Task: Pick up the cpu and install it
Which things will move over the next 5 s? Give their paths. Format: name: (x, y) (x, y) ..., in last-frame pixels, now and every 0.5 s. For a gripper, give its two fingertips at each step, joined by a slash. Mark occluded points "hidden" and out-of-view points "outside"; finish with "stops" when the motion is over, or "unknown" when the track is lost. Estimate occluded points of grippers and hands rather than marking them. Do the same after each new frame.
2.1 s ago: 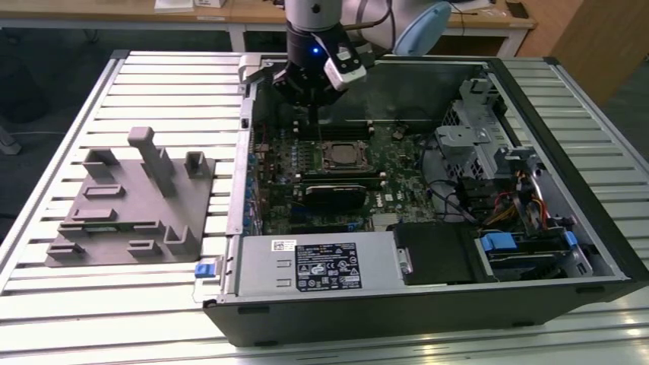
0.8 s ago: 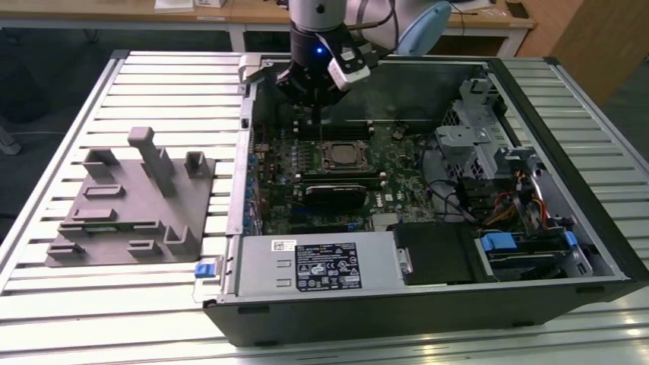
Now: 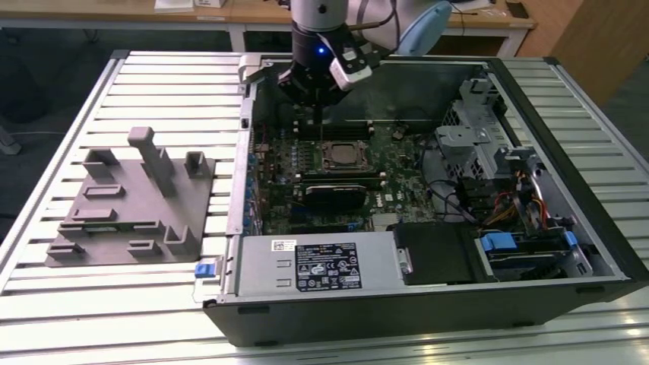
thin metal CPU socket lever: (321, 129) (322, 129) (322, 129) (332, 132) (339, 135) stops
gripper: (317, 124)/(317, 124) (318, 124)/(318, 124) (319, 124)/(319, 124) (320, 124)/(320, 124) (324, 124)/(324, 124) (324, 124)/(324, 124) (326, 125)/(325, 125) (329, 125)/(328, 125) stops

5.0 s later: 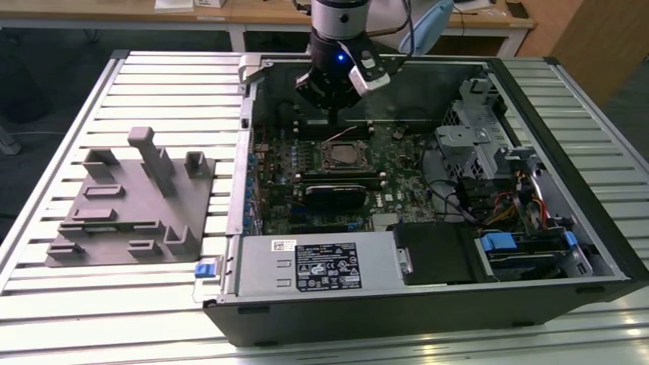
gripper: (332, 125)/(332, 125) (335, 127)/(335, 127) (338, 129)/(337, 129) (340, 130)/(340, 130) (342, 131)/(342, 131) (343, 131)/(343, 131) (345, 132)/(345, 132) (347, 133)/(346, 133) stops

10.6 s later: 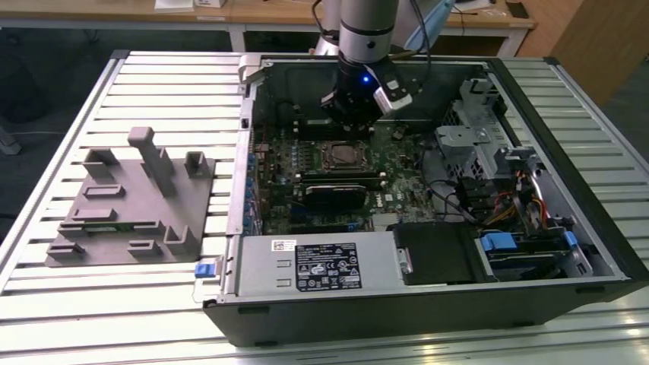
gripper: (352, 140)/(352, 140) (352, 141)/(352, 141) (352, 142)/(352, 142) (352, 144)/(352, 144) (353, 140)/(353, 140) (354, 135)/(354, 135) (355, 140)/(355, 140) (356, 145)/(355, 145) (355, 148)/(354, 148) (355, 151)/(355, 151) (356, 155)/(355, 155)

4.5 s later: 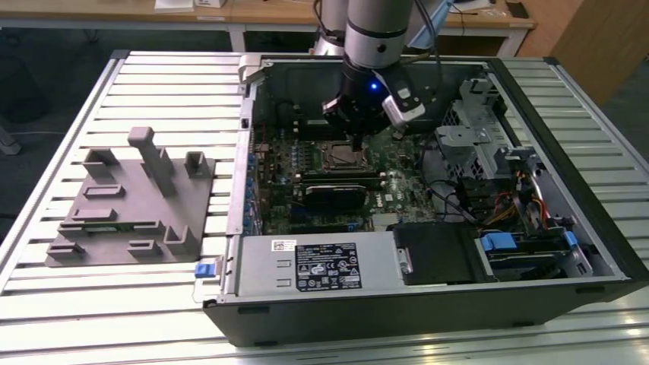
gripper: (355, 151)/(355, 151) (356, 155)/(355, 155) (355, 157)/(355, 157) (353, 159)/(352, 159) (351, 161)/(351, 161) (343, 163)/(342, 163) (338, 165)/(338, 165) (337, 165)/(337, 165) (335, 163)/(335, 163) (334, 166)/(334, 166) (334, 169)/(333, 169)

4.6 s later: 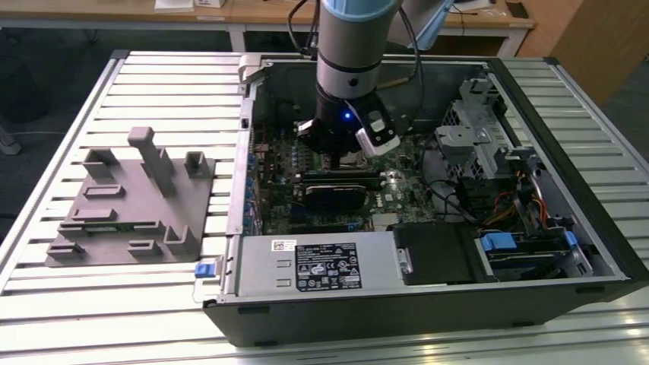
gripper: (334, 166)/(334, 166) (333, 169)/(333, 169) (332, 172)/(332, 172) (330, 174)/(330, 174) (327, 174)/(327, 174) (324, 173)/(323, 173) stops

